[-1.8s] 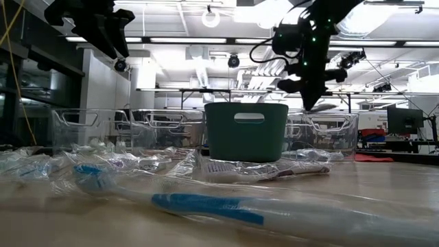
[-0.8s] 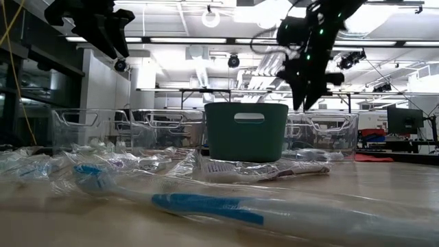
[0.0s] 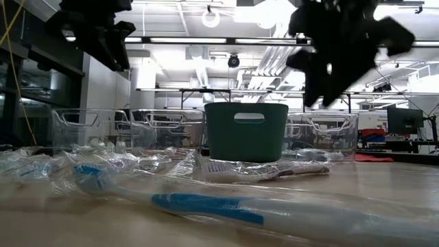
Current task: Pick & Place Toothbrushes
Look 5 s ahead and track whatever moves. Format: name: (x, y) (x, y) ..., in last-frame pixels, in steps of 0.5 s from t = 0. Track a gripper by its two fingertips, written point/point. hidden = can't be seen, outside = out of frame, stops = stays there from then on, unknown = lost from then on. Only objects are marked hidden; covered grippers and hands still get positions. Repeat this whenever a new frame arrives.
wrapped purple and white toothbrush: (266, 171) (265, 170) (257, 148) (248, 114) (244, 89) (246, 99) hidden hidden hidden hidden hidden
robot's left gripper: (127, 69)/(116, 71) (127, 47)/(116, 47) (113, 54)/(102, 54) (112, 52)/(101, 51) (112, 53)/(100, 52) stops
robot's right gripper: (323, 106)/(308, 107) (324, 176)/(303, 168) (322, 177)/(317, 175) (295, 111)/(295, 112) (265, 86)/(266, 86) (260, 101)/(261, 102) (255, 94)/(264, 100) (249, 54)/(255, 68) (221, 69)/(215, 73) (201, 133)/(190, 124) (201, 156)/(188, 142)

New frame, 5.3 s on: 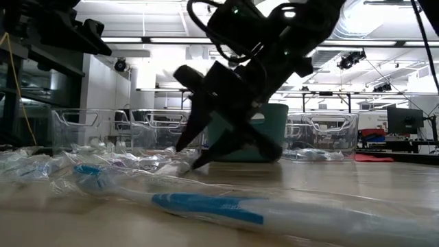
wrapped green and white toothbrush: (174, 166) (155, 161) (164, 89) (176, 31) (176, 3) (161, 9) (150, 14) (142, 23) (132, 46) (122, 82) (112, 119)
wrapped purple and white toothbrush: (136, 165) (136, 165) (129, 166) stops
robot's left gripper: (110, 55)/(98, 54) (110, 56)/(98, 55) (112, 56)/(100, 55) (142, 33)/(128, 30) outside outside outside outside (136, 46)/(135, 47) (121, 88)/(121, 89) (114, 117)/(114, 118)
robot's right gripper: (195, 167)/(181, 153) (192, 172)/(191, 170) (211, 136)/(211, 135) (197, 13)/(197, 13) outside (164, 8)/(164, 9) (163, 24)/(163, 24) (165, 8)/(166, 9) outside/(197, 4) outside/(199, 7) outside/(200, 10)

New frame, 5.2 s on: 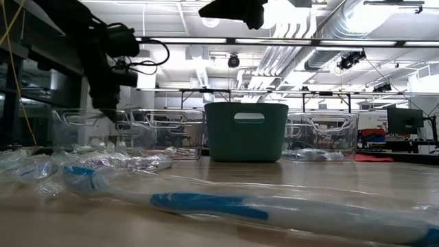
wrapped green and white toothbrush: (108, 134) (105, 138) (102, 142) stops
wrapped blue and white toothbrush: (252, 207) (252, 207) (252, 207) (252, 207) (252, 207) (252, 207) (252, 207) (252, 207) (250, 207) (259, 174) (329, 46)
robot's left gripper: (115, 121)/(115, 122) (121, 120)/(121, 121) (116, 120)/(124, 122) (135, 81)/(137, 83) (139, 62)/(137, 63) (149, 53)/(147, 53) (155, 65)/(155, 63) (148, 49)/(142, 41) (130, 27)/(120, 13) (126, 45)/(113, 35) (127, 70)/(115, 67)
robot's right gripper: outside/(200, 11) outside/(201, 14) (202, 11)/(208, 26) (216, 24)/(218, 40) outside outside (250, 48)/(254, 81) (242, 64)/(250, 99) (267, 238)/(273, 210) (278, 199)/(279, 198) (330, 30)/(331, 30)

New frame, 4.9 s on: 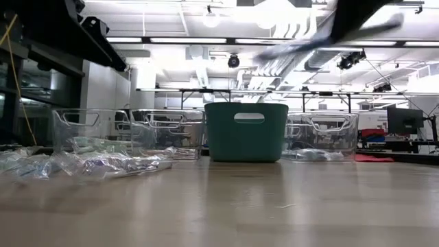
wrapped blue and white toothbrush: (328, 40) (334, 68) (313, 99) (310, 142) (310, 152) stops
robot's left gripper: (126, 66)/(113, 62) (135, 69)/(125, 67) (141, 55)/(131, 49) (148, 46)/(142, 47) (163, 73)/(159, 86) (149, 99)/(145, 114) (147, 105)/(142, 119) (153, 111)/(138, 121) (147, 130)/(148, 127) (152, 161)/(160, 162) (155, 168)/(158, 169)
robot's right gripper: (331, 43)/(332, 44) (332, 60)/(332, 60) (311, 104)/(313, 104) (291, 104)/(307, 106) (238, 54)/(247, 68) (193, 106)/(195, 106) (149, 132)/(147, 120) (177, 114)/(186, 111) (209, 101)/(224, 102) (215, 107)/(232, 107) (214, 103)/(230, 104)

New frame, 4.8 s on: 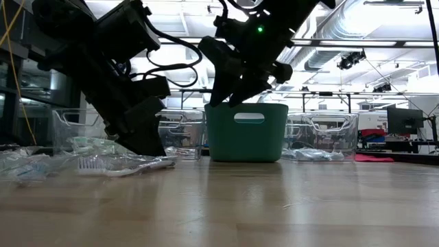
wrapped purple and white toothbrush: (132, 161) (136, 159) (138, 157) (142, 151) (162, 95) (180, 7) (178, 5) (181, 7) (203, 26) (244, 74) (258, 103)
wrapped purple and white toothbrush: (126, 167) (118, 167) (110, 168) stops
robot's left gripper: (154, 166)/(160, 168) (159, 167)/(160, 167) (168, 159)/(168, 160) (167, 160)/(167, 160) (197, 83)/(196, 83) outside outside outside outside (171, 11)/(166, 12) (170, 18)/(165, 19)
robot's right gripper: (214, 104)/(230, 105) (214, 103)/(230, 104) (215, 104)/(231, 105) (221, 108)/(236, 107) (238, 59)/(252, 60) (210, 20)/(227, 24) outside outside (203, 8)/(204, 9) (245, 72)/(246, 73) (257, 91)/(257, 91)

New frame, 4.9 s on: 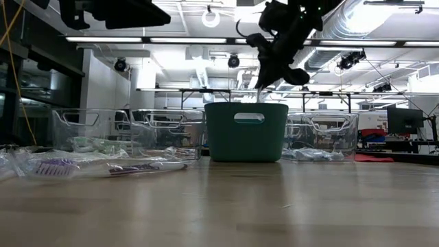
wrapped purple and white toothbrush: (258, 99) (257, 118) hidden hidden hidden hidden hidden hidden hidden hidden hidden
wrapped purple and white toothbrush: (110, 168) (110, 168) (110, 168) (110, 168) (110, 168) (110, 168) (110, 168) (108, 167) (103, 168) (134, 144) (197, 43)
robot's left gripper: (169, 20)/(164, 22) (172, 20)/(167, 21) (168, 40)/(163, 41) (153, 96)/(149, 95) (170, 102)/(164, 100) (159, 106)/(156, 104) (159, 136)/(155, 136) (148, 161)/(144, 165) (137, 178)/(132, 181) (149, 149)/(148, 150) (208, 39)/(207, 39)
robot's right gripper: (256, 88)/(257, 89) (253, 102)/(256, 104) (248, 95)/(256, 101) (247, 49)/(255, 56) (256, 7)/(265, 16) (253, 16)/(263, 25) (250, 15)/(260, 25) (248, 14)/(259, 24) (248, 14)/(258, 24) (254, 16)/(263, 26) (273, 9)/(282, 15)

